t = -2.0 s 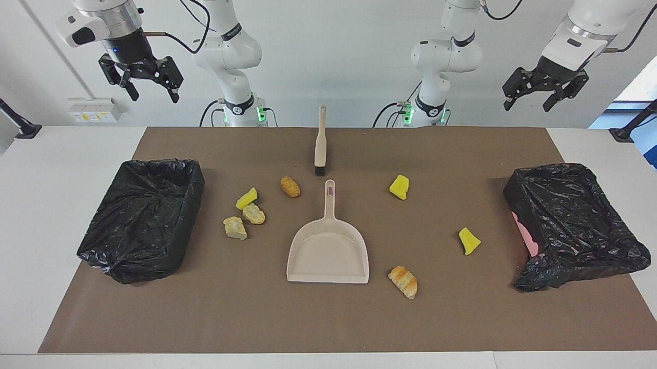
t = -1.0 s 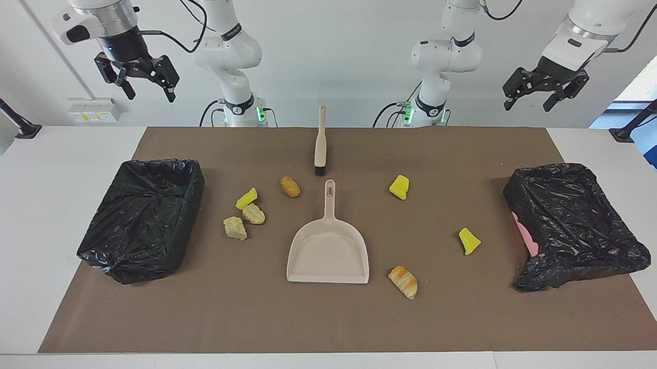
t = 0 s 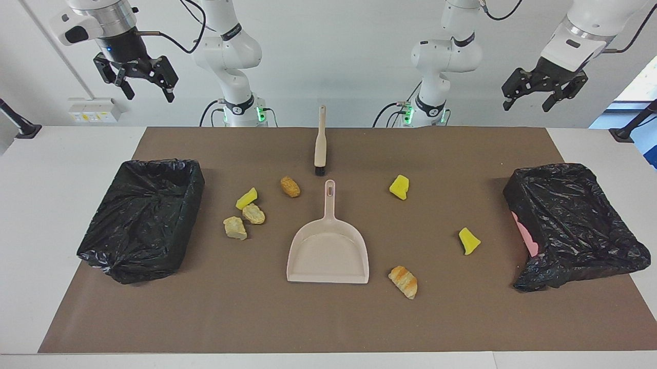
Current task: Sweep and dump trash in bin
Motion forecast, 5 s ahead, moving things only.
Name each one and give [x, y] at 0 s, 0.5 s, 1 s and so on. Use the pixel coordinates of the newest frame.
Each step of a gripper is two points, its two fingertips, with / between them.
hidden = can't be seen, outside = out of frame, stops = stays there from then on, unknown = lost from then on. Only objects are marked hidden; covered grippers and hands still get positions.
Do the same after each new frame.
right gripper: [506, 109]/[546, 111] [502, 108]/[542, 111] [470, 108]/[509, 112] [405, 108]/[441, 113] [368, 103]/[402, 108] [318, 102]/[347, 104] [308, 110]/[334, 111] [313, 119]/[337, 122] [314, 123]/[336, 125] [315, 124]/[334, 126] [317, 124]/[330, 125]

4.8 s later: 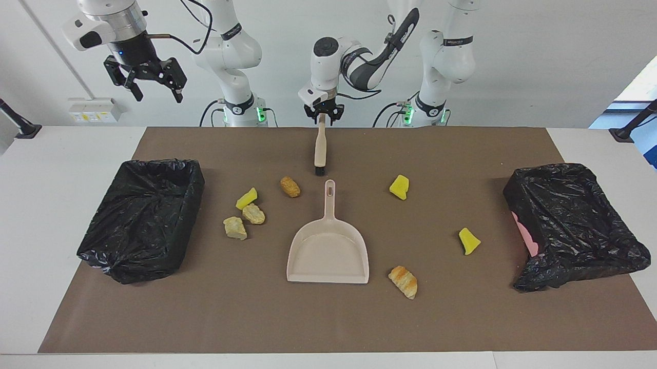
beige hand brush: [320, 144] [320, 144] [320, 144] [320, 144] [342, 153] [385, 162] [399, 156] [386, 156] [380, 152] [395, 165] [415, 187]
yellow sponge chunk: [399, 187] [399, 187] [399, 187] [399, 187] [399, 187] [399, 187] [399, 187] [399, 187] [399, 187] [402, 188] [419, 209]
left gripper: [140, 99]/[180, 101] [140, 99]/[180, 101] [140, 99]/[180, 101] [140, 99]/[180, 101] [146, 104]/[186, 104] [188, 132]/[227, 131] [241, 168]/[279, 168] [284, 189]/[318, 189] [311, 198]/[338, 197] [320, 198]/[333, 197] [311, 199]/[321, 195]
right gripper: [316, 124]/[332, 125] [318, 123]/[329, 124] [318, 122]/[328, 123] [318, 121]/[328, 122] [337, 128]/[347, 128] [372, 134]/[382, 133] [385, 130]/[395, 128] [379, 127]/[390, 126] [383, 124]/[393, 125] [397, 139]/[408, 141] [422, 159]/[432, 162]

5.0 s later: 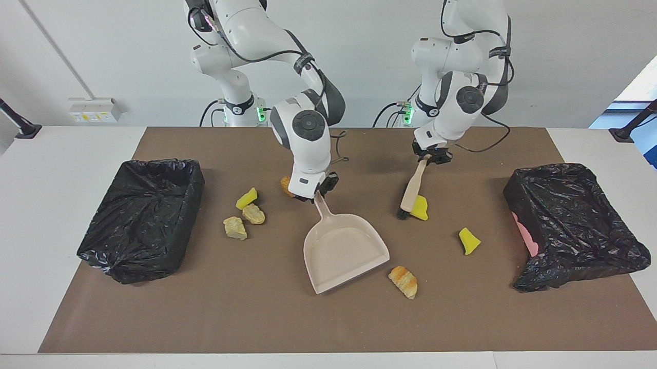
beige hand brush: [414, 186] [432, 208] [446, 222] [467, 229] [494, 235] [488, 229] [443, 215] [387, 201] [369, 201] [407, 226] [450, 254]
beige dustpan: [342, 246] [334, 223] [332, 210] [337, 211] stops
yellow sponge chunk: [418, 207] [428, 225] [432, 233] [431, 229] [432, 229] [432, 229] [413, 223] [365, 209] [340, 205] stops
yellow sponge wedge: [469, 241] [469, 241] [469, 241] [469, 241] [469, 241] [462, 240] [429, 236] [373, 224] [347, 222] stops
left gripper: [313, 199]/[323, 195] [291, 200]/[299, 193] [282, 200]/[288, 191] [289, 199]/[295, 190] stops
right gripper: [420, 158]/[430, 161] [439, 174]/[449, 177] [452, 186]/[462, 188] [468, 193]/[479, 194] [491, 199]/[502, 200] [483, 196]/[494, 196] [437, 185]/[447, 185] [381, 172]/[391, 172] [365, 168]/[375, 169] [404, 190]/[415, 191] [450, 216]/[462, 218]

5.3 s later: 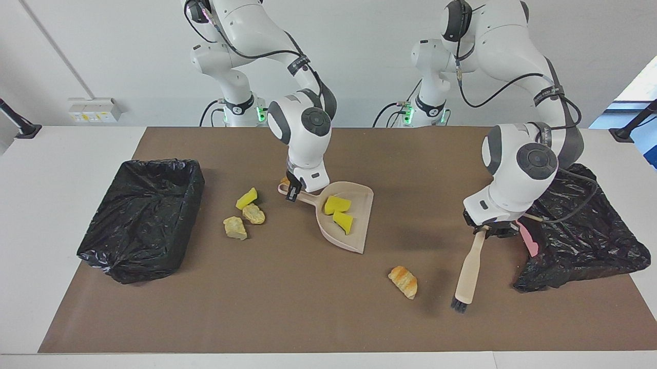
beige hand brush: [471, 269] [449, 291] [426, 280] [403, 252] [386, 229] [382, 218] [379, 203] [381, 195] [364, 180] [354, 164] [349, 150]
striped croissant piece: [403, 282] [403, 282] [399, 274] [386, 246] [374, 220] [369, 213] [360, 206] [355, 209] stops
right gripper: [476, 231]/[488, 234] [459, 255]/[470, 258] [441, 245]/[452, 250] [422, 222]/[432, 227] [403, 201]/[412, 206] [394, 189]/[403, 194] [385, 171]/[396, 174] [375, 163]/[385, 163] [355, 151]/[365, 150] [347, 135]/[358, 135] [341, 124]/[351, 123]

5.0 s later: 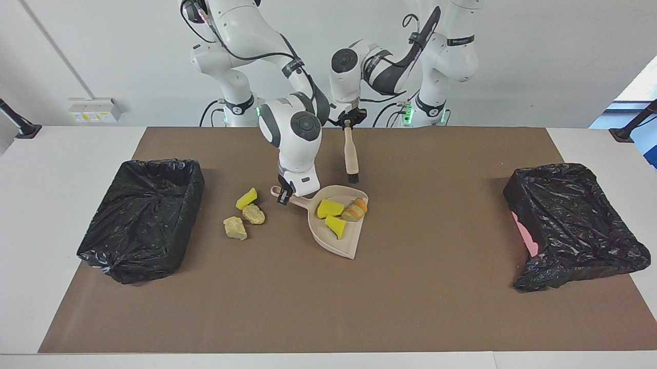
beige hand brush: [350, 151] [342, 138] [341, 139] stops
beige dustpan: [334, 216] [323, 219] [271, 204] [171, 175] [112, 172] [110, 173] [108, 174] [117, 168] [179, 187] [249, 212] [292, 235]
yellow sponge chunk: [330, 208] [321, 210] [270, 192] [173, 161] [117, 159] [145, 167] [160, 179] [155, 178] hidden [155, 178] [155, 178]
yellow sponge wedge: [336, 227] [327, 229] [272, 212] [175, 184] [125, 183] [154, 184] [159, 191] [160, 192] hidden [160, 192] [160, 192]
striped croissant piece: [354, 210] [347, 213] [299, 199] [204, 169] [149, 169] [166, 185] [167, 186] [167, 183] hidden [167, 183] [167, 183]
left gripper: [283, 203]/[289, 194] [272, 201]/[279, 192] [212, 175]/[221, 165] [110, 141]/[120, 132] [47, 135]/[57, 126] [38, 147]/[44, 136] [42, 153]/[48, 141] [43, 123]/[53, 111] [132, 133]/[145, 126] [225, 154]/[238, 152] [282, 179]/[295, 178]
right gripper: [342, 125]/[352, 124] [333, 115]/[343, 113] [332, 116]/[342, 115] [331, 121]/[341, 120] [325, 126]/[343, 126] [335, 156]/[365, 157] [362, 183]/[395, 186] [457, 155]/[498, 159] [481, 115]/[522, 120] [490, 114]/[531, 119] [492, 114]/[532, 118]

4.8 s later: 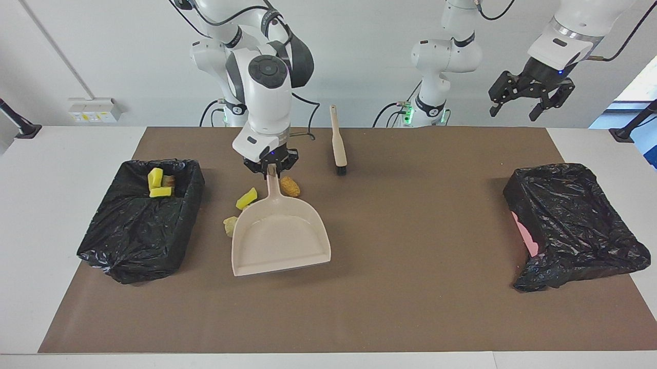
beige dustpan: [279, 232] [314, 240] [332, 246] [343, 249] stops
left gripper: [266, 175]/[278, 173] [310, 186]/[322, 185] [330, 193]/[342, 193] [341, 198]/[352, 198] [339, 199]/[352, 199] [330, 188]/[356, 189] [328, 142]/[358, 140] [326, 122]/[354, 118] [323, 120]/[348, 116] [325, 121]/[344, 118] [328, 120]/[340, 118]
right gripper: [493, 115]/[533, 120] [492, 112]/[532, 116] [492, 111]/[532, 115] [491, 110]/[531, 115] [491, 109]/[531, 114] [489, 106]/[529, 111] [487, 104]/[526, 109] [452, 124]/[491, 130] [405, 152]/[443, 160] [365, 177]/[400, 182] [327, 202]/[359, 205]

